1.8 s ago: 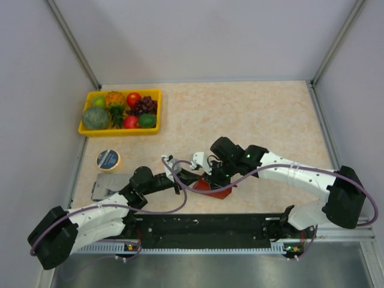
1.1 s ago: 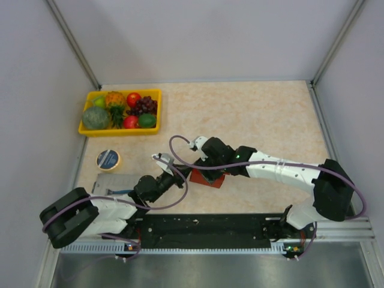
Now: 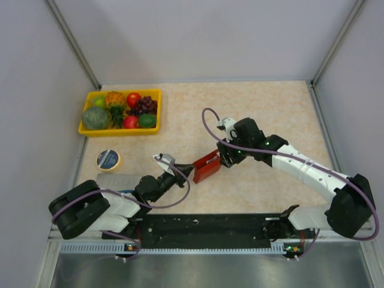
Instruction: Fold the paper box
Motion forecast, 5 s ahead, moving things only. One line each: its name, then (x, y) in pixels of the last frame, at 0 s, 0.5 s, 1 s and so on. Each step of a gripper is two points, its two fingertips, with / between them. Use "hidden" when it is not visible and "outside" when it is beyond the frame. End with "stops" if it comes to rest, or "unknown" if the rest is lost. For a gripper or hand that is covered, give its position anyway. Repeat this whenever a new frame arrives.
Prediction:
red paper box: (207, 167) (206, 169) (205, 172) (203, 172) (203, 172) (207, 179) (209, 179) (211, 179) (212, 178) stops
robot's left gripper: (194, 165)/(194, 165) (194, 165)/(194, 165) (194, 168)/(194, 168) (181, 148)/(191, 149) (195, 164)/(204, 163) (209, 170)/(216, 173) (205, 170)/(213, 175) (211, 176)/(211, 176) (205, 173)/(210, 175) (200, 168)/(209, 171) (202, 166)/(207, 167)
robot's right gripper: (221, 162)/(229, 156) (218, 174)/(224, 174) (210, 166)/(214, 168) (211, 167)/(216, 168) (212, 169)/(218, 170) (214, 171)/(218, 173) (225, 167)/(229, 170) (227, 161)/(233, 162) (218, 164)/(224, 163) (221, 161)/(226, 160) (224, 161)/(225, 161)

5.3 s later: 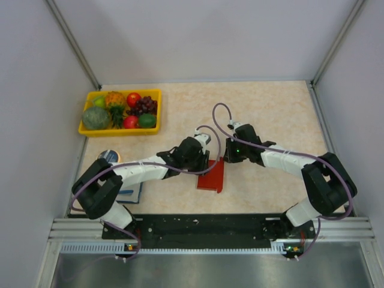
robot's left gripper: (204, 168)/(208, 170) (213, 173)/(213, 173) stops
robot's right gripper: (224, 159)/(225, 159) (223, 156)/(223, 156) (221, 158)/(221, 158) (221, 159)/(221, 159) (220, 157)/(222, 156) (220, 158)/(222, 158) (220, 161)/(223, 160) (220, 161)/(223, 161) (221, 162)/(224, 162) (222, 164)/(225, 163) (223, 166)/(225, 167)

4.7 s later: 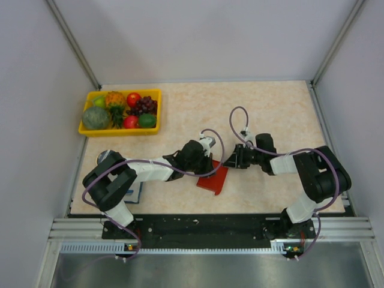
robot's right gripper: (222, 165)/(225, 165) (225, 167)/(226, 167) (226, 168)/(230, 168) (222, 185)/(229, 184) (218, 188)/(225, 184) (214, 195)/(219, 189) (215, 190)/(218, 186) (215, 190)/(221, 182) (218, 186)/(220, 183) (219, 186)/(223, 181) (228, 190)/(232, 189)

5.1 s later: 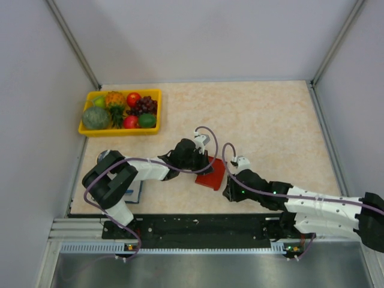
robot's left gripper: (213, 171)/(213, 171) (208, 174)/(211, 175) (194, 181)/(202, 181) (196, 192)/(203, 186) (194, 178)/(197, 175) (185, 171)/(193, 169) (192, 181)/(198, 181) (193, 183)/(198, 183) (195, 183)/(199, 182) (193, 182)/(196, 182) (192, 182)/(197, 182)
robot's right gripper: (224, 192)/(228, 191) (232, 158)/(239, 158) (213, 158)/(219, 157) (214, 164)/(219, 163) (221, 170)/(224, 171) (222, 176)/(227, 176) (222, 177)/(224, 177) (221, 179)/(223, 179) (221, 179)/(223, 179) (222, 178)/(224, 178) (218, 163)/(225, 161)

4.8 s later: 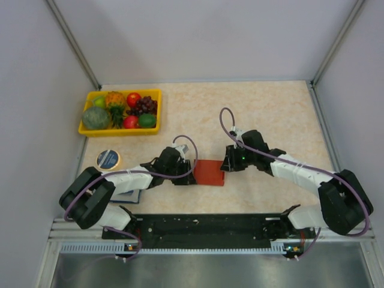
robot's left gripper: (192, 183)/(196, 183) (193, 181)/(198, 181) (196, 180)/(200, 180) (198, 180)/(202, 179) (196, 180)/(202, 180) (199, 182)/(205, 182) (202, 182)/(207, 181) (201, 184)/(207, 183) (199, 185)/(206, 184) stops
robot's right gripper: (220, 169)/(225, 168) (209, 156)/(214, 153) (208, 159)/(212, 157) (208, 159)/(212, 158) (209, 163)/(214, 158) (209, 163)/(213, 159) (209, 164)/(213, 160) (208, 164)/(214, 160) (218, 156)/(228, 153) (223, 172)/(229, 171) (221, 169)/(225, 169)

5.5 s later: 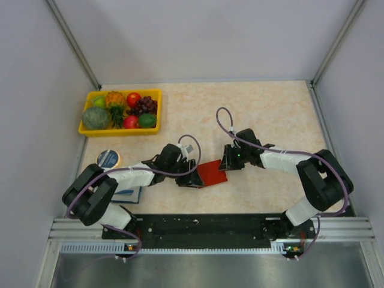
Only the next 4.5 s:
robot's left gripper: (197, 186)/(204, 185) (199, 187)/(202, 186) (197, 185)/(198, 185) (196, 185)/(198, 186) (197, 185)/(198, 185) (196, 183)/(197, 184) (197, 183)/(197, 183) (194, 181)/(200, 183) (183, 159)/(198, 160) (193, 162)/(206, 164)

